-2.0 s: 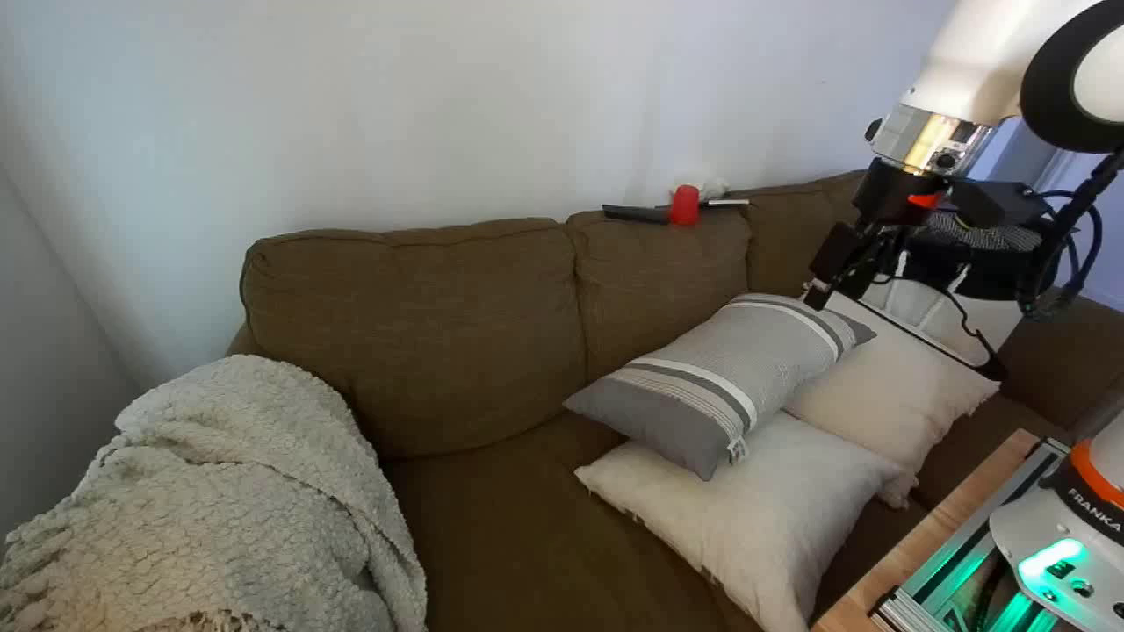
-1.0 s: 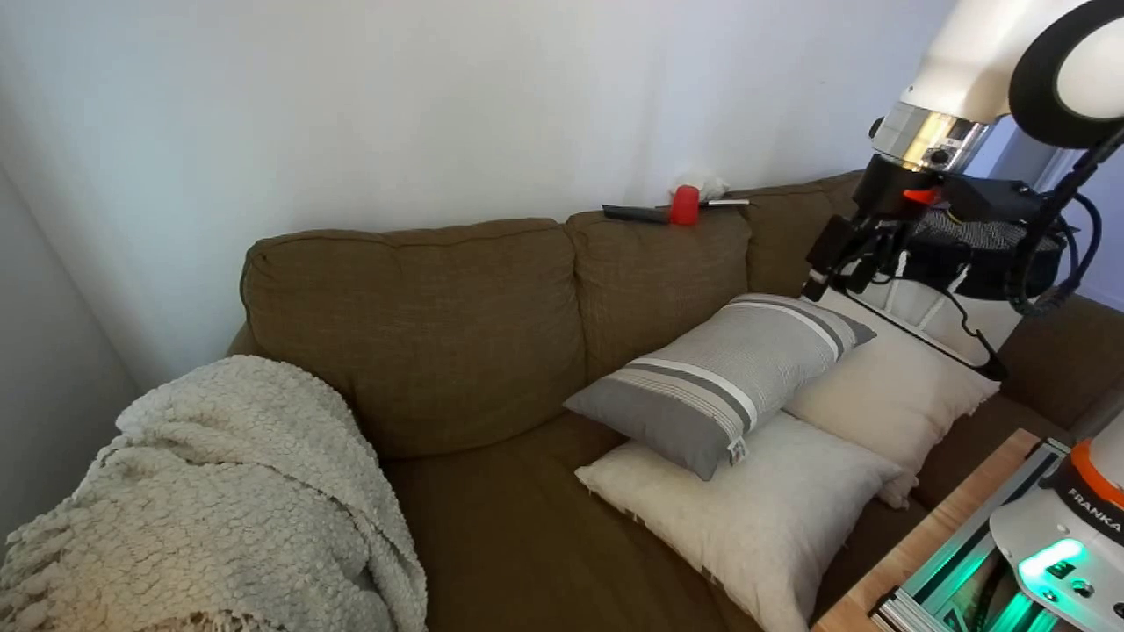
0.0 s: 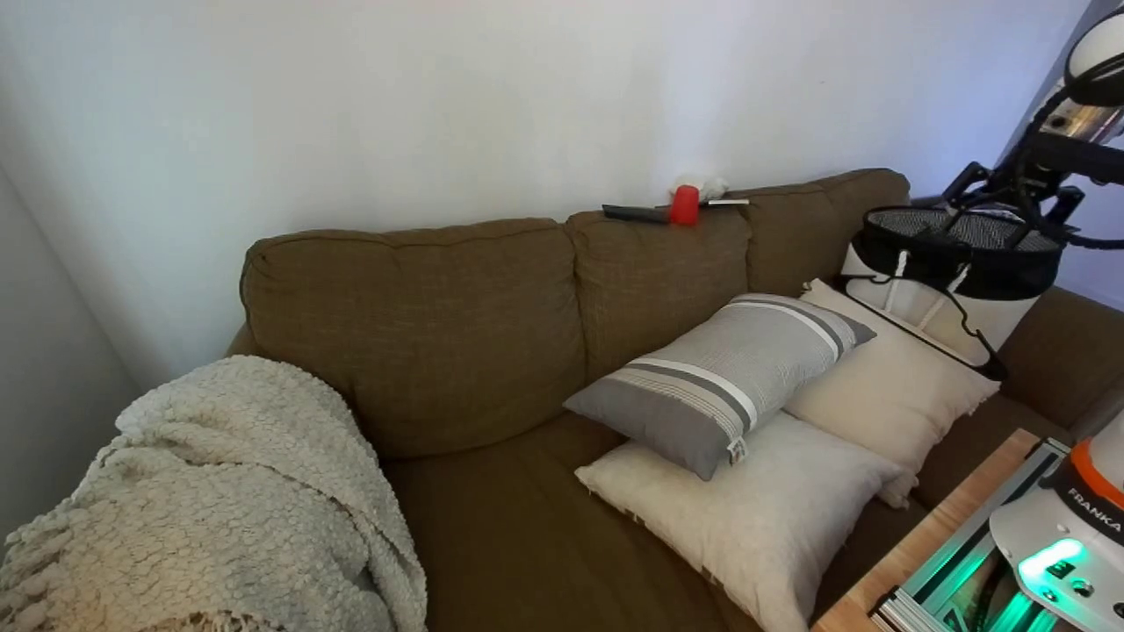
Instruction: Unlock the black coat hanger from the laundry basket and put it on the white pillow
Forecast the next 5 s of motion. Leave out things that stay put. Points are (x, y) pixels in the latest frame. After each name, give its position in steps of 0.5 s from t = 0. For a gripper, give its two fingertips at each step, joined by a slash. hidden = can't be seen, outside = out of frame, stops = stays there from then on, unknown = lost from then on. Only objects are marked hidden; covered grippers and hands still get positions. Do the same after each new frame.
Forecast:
gripper: (1007, 247)/(948, 232) (1088, 278)/(1018, 267) (1088, 278)/(1018, 268) (1088, 278)/(1018, 268) (1087, 278)/(1018, 267) (1078, 241)/(1016, 229) (1051, 249)/(994, 241) (1053, 244)/(996, 236) (1073, 247)/(1011, 240) (1012, 247)/(954, 242) (1005, 245)/(949, 238)

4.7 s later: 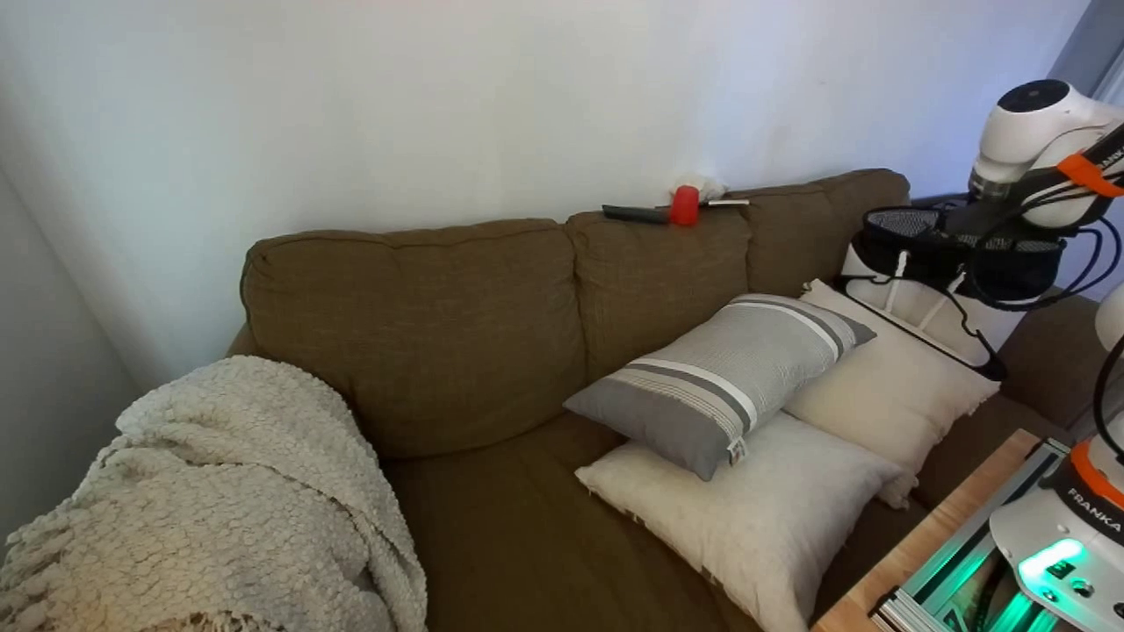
black coat hanger: (922, 321) (922, 321) (922, 321) (922, 321) (922, 321) (922, 321) (923, 319) (923, 316) (920, 305) (910, 280) (893, 267)
gripper: (1008, 248)/(951, 243) (996, 246)/(942, 236) (991, 264)/(944, 252) (978, 284)/(931, 274) (975, 279)/(932, 265) (978, 278)/(941, 263) (971, 278)/(956, 272) (964, 272)/(960, 270) (955, 261)/(951, 259) (934, 241)/(930, 239) (929, 212)/(925, 211)

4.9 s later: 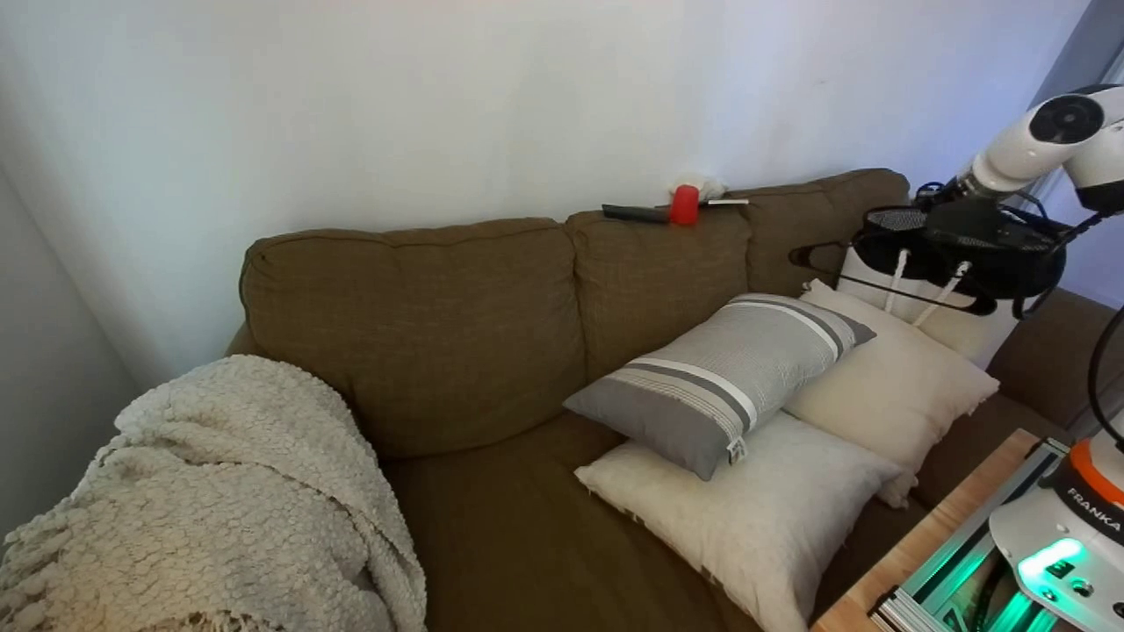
black coat hanger: (897, 265) (881, 274) (865, 283) (877, 298) (888, 310) (898, 333) (908, 337) (899, 312) (877, 302) (861, 318) (850, 330)
gripper: (932, 221)/(927, 220) (904, 216)/(900, 214) (891, 248)/(887, 246) (907, 272)/(903, 269) (916, 279)/(913, 276) (937, 319)/(933, 316) (955, 323)/(951, 320) (946, 307)/(943, 304) (926, 263)/(923, 259) (910, 253)/(893, 233) (945, 275)/(908, 250)

